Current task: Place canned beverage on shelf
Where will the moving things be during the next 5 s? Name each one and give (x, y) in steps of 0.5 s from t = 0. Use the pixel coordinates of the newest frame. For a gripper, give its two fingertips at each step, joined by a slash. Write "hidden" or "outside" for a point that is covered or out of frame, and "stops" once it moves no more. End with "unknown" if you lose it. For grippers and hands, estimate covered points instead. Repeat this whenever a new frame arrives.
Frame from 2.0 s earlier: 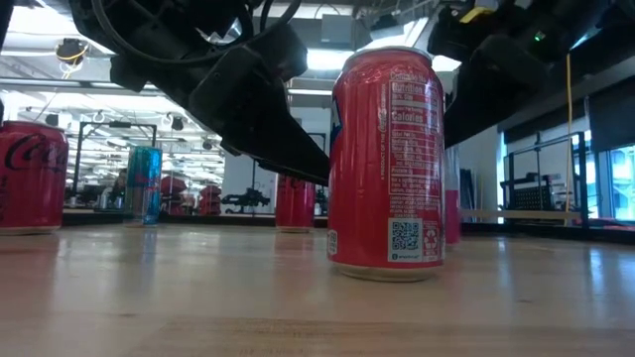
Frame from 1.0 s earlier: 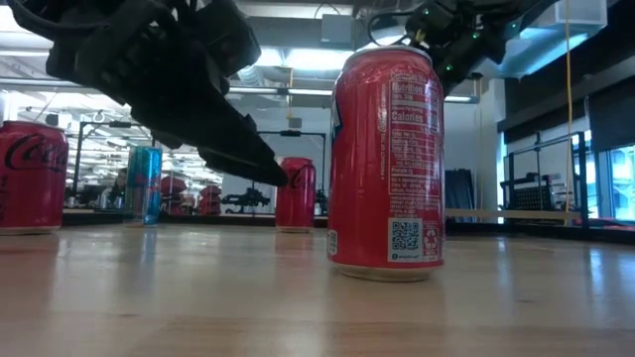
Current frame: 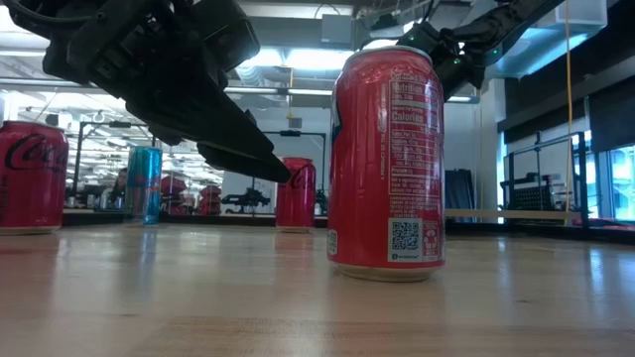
red strawberry Fanta can: (386, 165) (386, 165) (386, 165) (386, 165) (386, 165) (381, 165) (374, 166) (372, 169) stops
robot's left gripper: (289, 180)/(273, 157) (289, 180)/(273, 157) (298, 167)/(284, 137) (298, 158)/(297, 137) (292, 146)/(309, 131) (307, 146)/(327, 129) (318, 150)/(332, 125) (315, 146)/(324, 114) (296, 110)/(296, 65) (286, 115)/(284, 75) (287, 115)/(286, 75)
robot's right gripper: (363, 147)/(363, 149) (365, 147)/(367, 147) (393, 102)/(392, 110) (460, 55)/(421, 92) (595, 10)/(463, 109) (575, 12)/(415, 142) (513, 113)/(411, 170) (417, 150)/(396, 169) (436, 80)/(407, 125) (370, 63)/(364, 110) (353, 110)/(355, 141)

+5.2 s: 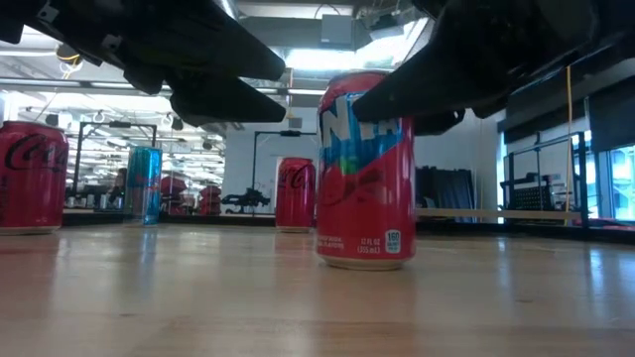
red strawberry Fanta can: (366, 171) (387, 117) (419, 92) (417, 121) (405, 150) (399, 168) (396, 175) stops
robot's left gripper: (286, 116)/(285, 77) (254, 96)/(221, 40) (267, 123)/(234, 79) (283, 145)/(241, 114) (292, 149)/(247, 115) (298, 151)/(260, 118) (298, 150)/(259, 116) (297, 149)/(255, 114) (300, 146)/(263, 109) (295, 119)/(300, 94) (225, 106)/(227, 80)
robot's right gripper: (352, 114)/(352, 134) (378, 72)/(374, 85) (411, 65)/(410, 74) (409, 99)/(409, 106) (403, 127)/(399, 134) (396, 146)/(392, 151) (393, 154)/(388, 159) (396, 144)/(391, 153) (407, 62)/(403, 76) (403, 17)/(376, 41) (382, 53)/(357, 70)

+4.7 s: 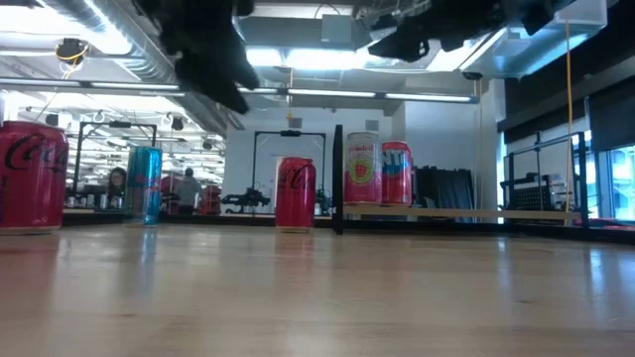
robot's left gripper: (247, 111)/(256, 89) (227, 115)/(226, 83) (248, 82)/(259, 16) (39, 50)/outside outside outside outside outside outside outside outside
robot's right gripper: (396, 30)/(370, 50) (374, 53)/(350, 70) (378, 43)/(351, 64) outside/(379, 32) outside outside outside outside outside outside outside

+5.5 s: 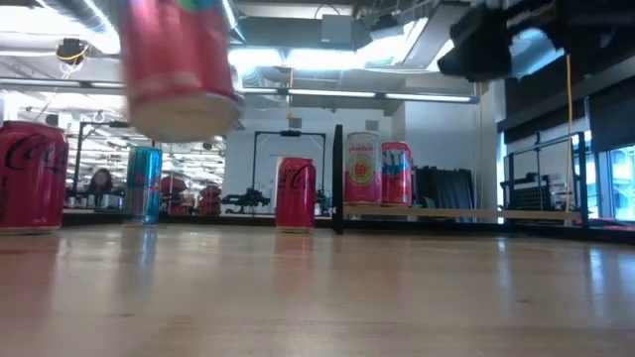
red strawberry Fanta can: (177, 42) (289, 121) (314, 162) (311, 163) (311, 163) (311, 163) (326, 136) (376, 95) (412, 105) (414, 133) (411, 157)
robot's left gripper: (164, 51)/(162, 4) (281, 131)/(297, 106) (299, 153)/(324, 119) (277, 83)/(292, 40) (183, 101)/(172, 89) (166, 208)/(182, 226) (167, 214)/(183, 230) (152, 201)/(145, 217) (177, 176)/(162, 187) (205, 172)/(180, 156) (238, 175)/(215, 163)
robot's right gripper: (551, 7)/(442, 68) (528, 110)/(454, 142) (528, 108)/(454, 141) (517, 86)/(446, 126) (451, 115)/(393, 144) (325, 167)/(321, 174) (269, 172)/(282, 172) (363, 94)/(362, 98) (398, 118)/(396, 125) (402, 134)/(400, 140) (399, 159)/(397, 163)

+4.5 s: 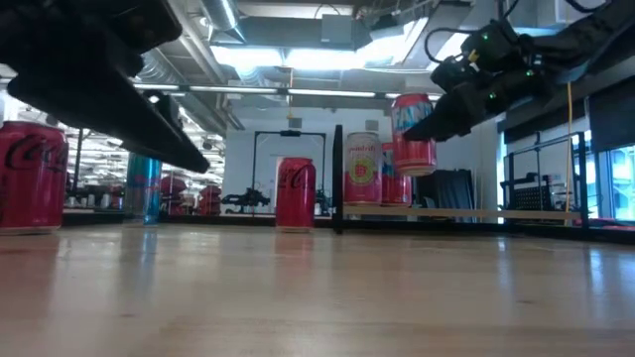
red strawberry Fanta can: (414, 135) (409, 158) (402, 168) stops
robot's left gripper: (208, 171)/(183, 153) (239, 175)/(217, 163) (240, 175)/(215, 164) (238, 176)/(210, 163) (238, 176)/(211, 163) (251, 162)/(233, 146) (278, 105)/(285, 90) (287, 115)/(294, 112) (293, 147)/(297, 141) (301, 166)/(304, 160) (306, 159)/(310, 150)
robot's right gripper: (403, 134)/(400, 140) (398, 160)/(397, 164) (391, 172)/(391, 174) (390, 172)/(391, 173) (388, 146)/(391, 150) (400, 104)/(402, 117) (388, 59)/(380, 76) (385, 85)/(377, 100) (383, 108)/(379, 120) (376, 117)/(375, 126) (376, 117)/(374, 125)

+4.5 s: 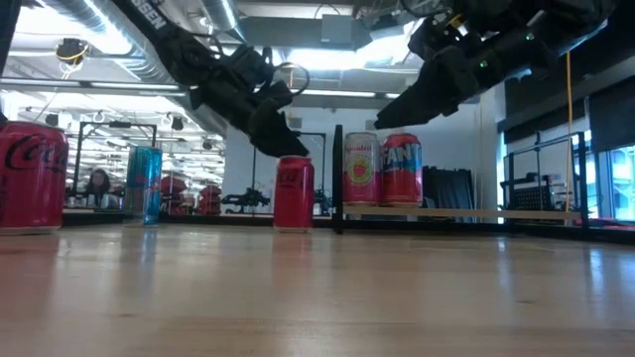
red Coca-Cola can: (294, 194) (297, 194) (300, 194) (305, 198) (312, 210) (305, 213) (289, 213) (280, 212) (283, 213) (290, 214) (297, 214)
robot's left gripper: (301, 165)/(303, 160) (305, 161)/(309, 152) (303, 160)/(305, 152) (302, 167)/(305, 161) (301, 175)/(309, 170) (310, 203)/(324, 198) (312, 178)/(322, 174) (216, 170)/(231, 178) (228, 198)/(242, 205) (251, 215)/(261, 221) (263, 200)/(271, 204)
robot's right gripper: (377, 118)/(375, 127) (376, 117)/(374, 125) (376, 117)/(374, 125) (375, 115)/(374, 123) (375, 114)/(374, 124) (372, 106)/(369, 118) (360, 110)/(354, 122) (296, 130)/(318, 150) (277, 179)/(313, 198) (273, 189)/(308, 212) (276, 207)/(317, 237)

